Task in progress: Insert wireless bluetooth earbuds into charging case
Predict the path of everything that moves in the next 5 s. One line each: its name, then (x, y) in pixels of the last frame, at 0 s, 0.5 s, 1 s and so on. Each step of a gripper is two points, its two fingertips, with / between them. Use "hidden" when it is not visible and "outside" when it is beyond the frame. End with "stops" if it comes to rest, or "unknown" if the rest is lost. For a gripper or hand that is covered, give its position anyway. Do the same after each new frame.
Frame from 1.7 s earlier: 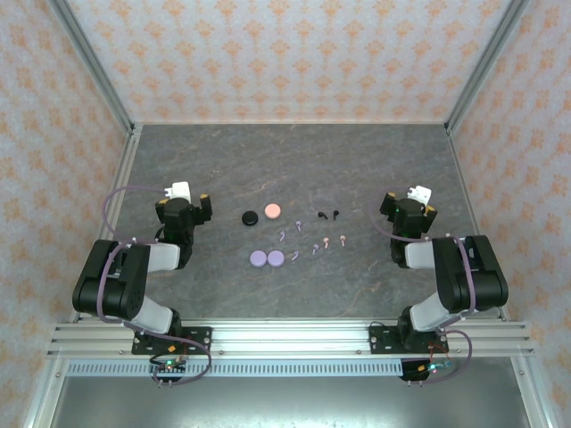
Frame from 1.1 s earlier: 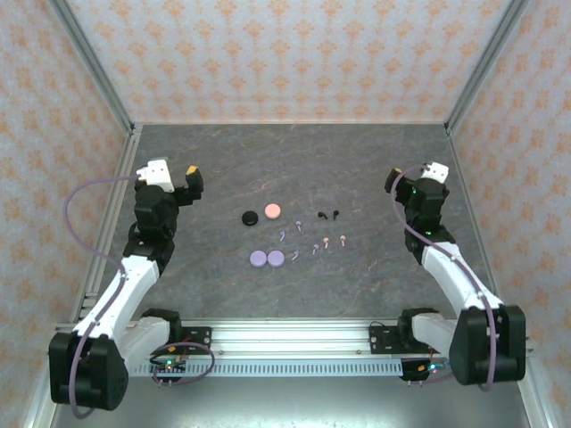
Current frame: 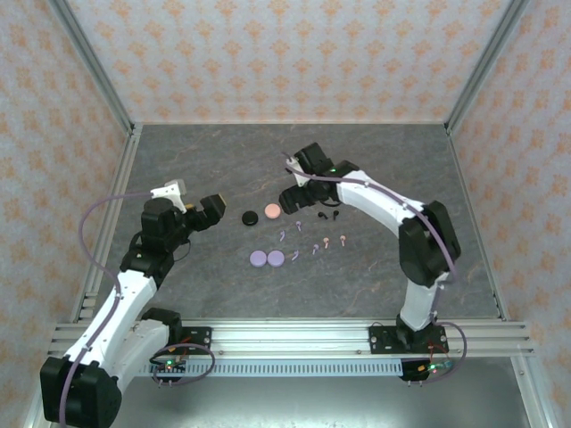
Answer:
pink charging case: (272, 211) (272, 211) (272, 211) hidden hidden hidden hidden (288, 200) (290, 200) (291, 200) hidden
robot's left gripper: (193, 204)/(220, 197) (189, 206)/(217, 200) (188, 207)/(216, 201) (188, 207)/(216, 201) (189, 208)/(216, 201) (189, 209)/(217, 202) (190, 209)/(217, 202) (198, 202)/(224, 196) (233, 187)/(253, 191) (268, 203)/(283, 208) (287, 201)/(294, 203)
robot's right gripper: (286, 207)/(306, 192) (261, 205)/(282, 193) (260, 211)/(281, 200) (265, 214)/(284, 204) (270, 217)/(286, 208) (272, 216)/(287, 208) (274, 216)/(287, 209) (282, 216)/(292, 206) (291, 210)/(298, 195) (288, 213)/(294, 196) (287, 215)/(292, 198)

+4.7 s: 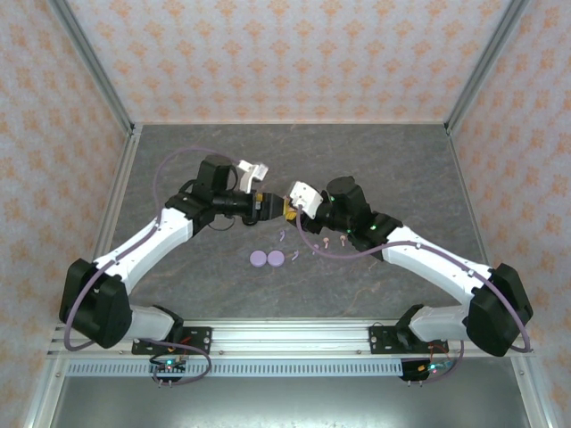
pink charging case: (291, 201) hidden hidden (293, 206) (286, 190) (287, 185) (287, 184) (289, 185) (283, 193) (280, 202) (282, 206)
robot's left gripper: (277, 204)/(290, 207) (288, 201)/(293, 202) (288, 203)/(293, 205) (291, 205)/(294, 206) (280, 191)/(282, 193) (284, 185)/(286, 188) (285, 186)/(288, 189) (286, 188)/(289, 191) (279, 195)/(282, 200) (274, 206)/(276, 211) (276, 210)/(278, 215)
robot's right gripper: (287, 214)/(292, 198) (287, 215)/(292, 198) (287, 214)/(293, 198) (287, 222)/(296, 195) (305, 208)/(320, 182) (298, 193)/(311, 171) (293, 179)/(308, 159) (290, 173)/(306, 155) (319, 173)/(343, 165) (327, 227)/(342, 226) (322, 238)/(331, 237)

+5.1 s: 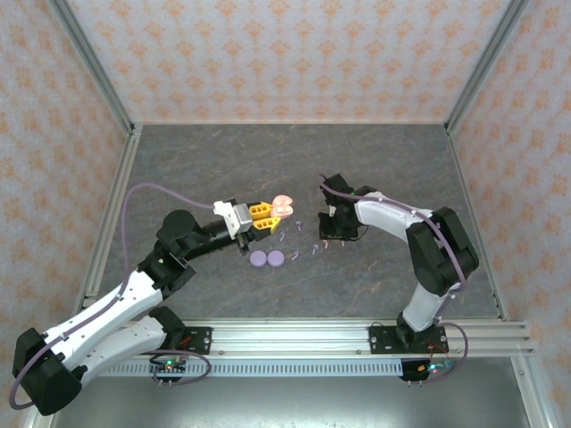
pink earbud: (326, 242) (327, 243) (327, 243) (326, 243) (325, 243) hidden (293, 202) (291, 204) stops
robot's left gripper: (276, 211)/(278, 216) (276, 212)/(279, 217) (277, 214)/(279, 219) (277, 214)/(279, 219) (277, 214)/(279, 219) (283, 213)/(285, 218) (287, 212)/(289, 217) stops
robot's right gripper: (323, 238)/(330, 238) (324, 241)/(328, 240) (322, 242)/(329, 241) (321, 244)/(328, 243) (321, 235)/(326, 234) (315, 195)/(319, 191) (295, 203)/(298, 197) (291, 203)/(294, 197) (291, 207)/(294, 201) stops

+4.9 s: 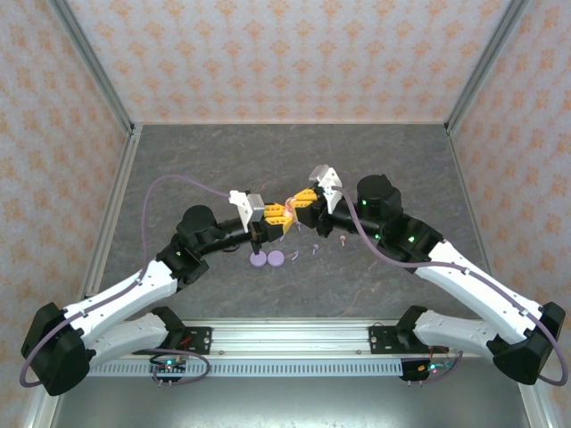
pink charging case: (292, 209) (291, 206) (291, 204) (284, 201) (281, 201) (281, 202) (281, 201) (280, 199) (285, 193) (285, 191) (284, 189)
pink earbud: (290, 208) (288, 208) (286, 209) (280, 205) (278, 205) (277, 206) (277, 205) (277, 202) (282, 196) (282, 193) (280, 192)
pink earbud: (343, 240) (343, 240) (343, 240) (343, 240) (343, 240) (343, 240) (343, 240) hidden hidden (290, 185) (287, 186)
robot's left gripper: (290, 212)/(292, 217) (290, 210)/(292, 215) (289, 207)/(291, 212) (281, 206)/(283, 210) (277, 205)/(279, 210) (277, 206)/(279, 210) (277, 206)/(279, 211) (277, 203)/(279, 208) (282, 197)/(285, 201) stops
robot's right gripper: (290, 207)/(293, 202) (289, 210)/(293, 202) (287, 203)/(298, 184) (327, 180)/(346, 175) (331, 229)/(343, 228) (335, 240)/(346, 239) (339, 241)/(345, 240) (335, 221)/(340, 220) (313, 183)/(318, 182) (292, 180)/(297, 179) (289, 183)/(293, 181)

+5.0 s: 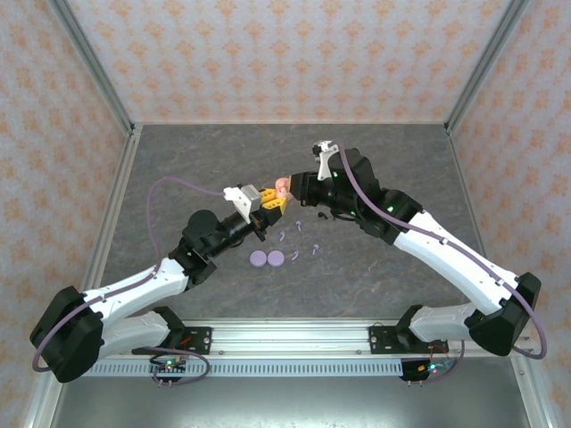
pink charging case: (284, 189) (283, 188) (283, 188) (284, 190) (286, 193) (286, 195) (283, 189) (260, 165) (264, 170) (267, 175) (270, 180)
robot's left gripper: (282, 193)/(285, 196) (282, 192)/(285, 196) (282, 191)/(285, 194) (285, 193)/(288, 197) (288, 195)/(290, 199) (289, 195)/(291, 199) (286, 192)/(289, 195) (259, 166)/(263, 167) (266, 169)/(269, 168) (271, 178)/(274, 176) (265, 180)/(277, 175)
robot's right gripper: (289, 183)/(293, 181) (286, 185)/(291, 184) (283, 186)/(294, 183) (295, 180)/(316, 169) (281, 195)/(291, 186) (283, 193)/(292, 183) (296, 186)/(313, 175) (321, 183)/(349, 176) (328, 186)/(358, 180) (328, 193)/(360, 184) (330, 196)/(362, 188)

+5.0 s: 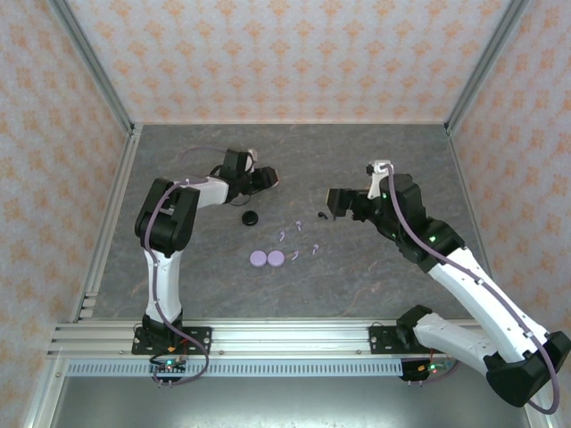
purple charging case: (276, 259) hidden hidden hidden hidden hidden hidden hidden hidden hidden (285, 193)
robot's left gripper: (266, 180)/(277, 175) (244, 169)/(259, 164) (213, 179)/(236, 171) (200, 189)/(224, 179) (198, 191)/(222, 181) (205, 189)/(228, 184) (232, 183)/(249, 186) (261, 187)/(272, 194) (276, 197)/(283, 201) (281, 198)/(284, 200) (279, 194)/(281, 197)
robot's right gripper: (330, 196)/(362, 188) (308, 225)/(336, 209) (277, 264)/(295, 241) (275, 269)/(287, 250) (273, 268)/(281, 253) (278, 257)/(284, 246) (280, 217)/(286, 202) (280, 209)/(284, 193) (277, 205)/(282, 189) (277, 207)/(284, 186) (303, 212)/(320, 180)

